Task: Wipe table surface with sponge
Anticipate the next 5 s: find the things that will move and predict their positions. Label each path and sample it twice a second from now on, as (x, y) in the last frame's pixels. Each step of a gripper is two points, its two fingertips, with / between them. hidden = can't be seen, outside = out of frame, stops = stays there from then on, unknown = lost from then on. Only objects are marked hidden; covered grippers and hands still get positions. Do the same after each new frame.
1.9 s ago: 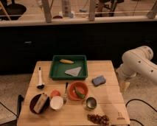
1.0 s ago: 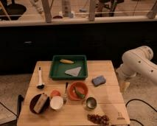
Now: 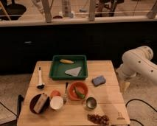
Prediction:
white robot gripper: (123, 92)/(116, 75) (123, 92)/(116, 75) (123, 92)/(116, 75) (123, 92)/(116, 75) (121, 92)/(114, 75) (119, 92)/(112, 75) (118, 91)/(110, 74) (116, 91)/(108, 74) (114, 91)/(106, 74) (113, 90)/(104, 74) (112, 90)/(104, 74)

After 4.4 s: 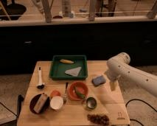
white robot gripper: (113, 90)/(104, 74) (112, 90)/(104, 74) (112, 90)/(103, 75) (111, 90)/(103, 75) (111, 90)/(102, 75) (111, 90)/(101, 76) (110, 90)/(101, 76) (110, 90)/(100, 77) (109, 90)/(100, 77) (109, 90)/(100, 77) (108, 89)/(99, 78)

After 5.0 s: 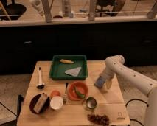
blue sponge: (100, 82) (101, 83) (101, 84) (101, 84) (102, 85) (102, 86) (102, 87) (103, 88) (104, 89) (102, 85) (98, 86)
white robot gripper: (108, 89)/(99, 78) (108, 89)/(99, 79) (107, 89)/(99, 80) (107, 90)/(99, 81) (107, 90)/(99, 82) (106, 90)/(99, 83) (106, 91)/(99, 84) (107, 92)/(100, 85) (107, 93)/(100, 86) (105, 89)/(99, 83) (101, 90)/(95, 83)

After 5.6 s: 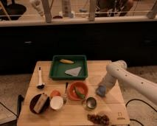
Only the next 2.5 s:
blue sponge: (101, 91) (107, 85) (102, 87) (97, 88) (104, 88) (107, 85)
white robot gripper: (105, 95)/(98, 88) (110, 89)/(104, 83) (105, 91)/(99, 84) (100, 93)/(93, 86) (107, 92)/(101, 85) (110, 89)/(104, 83)

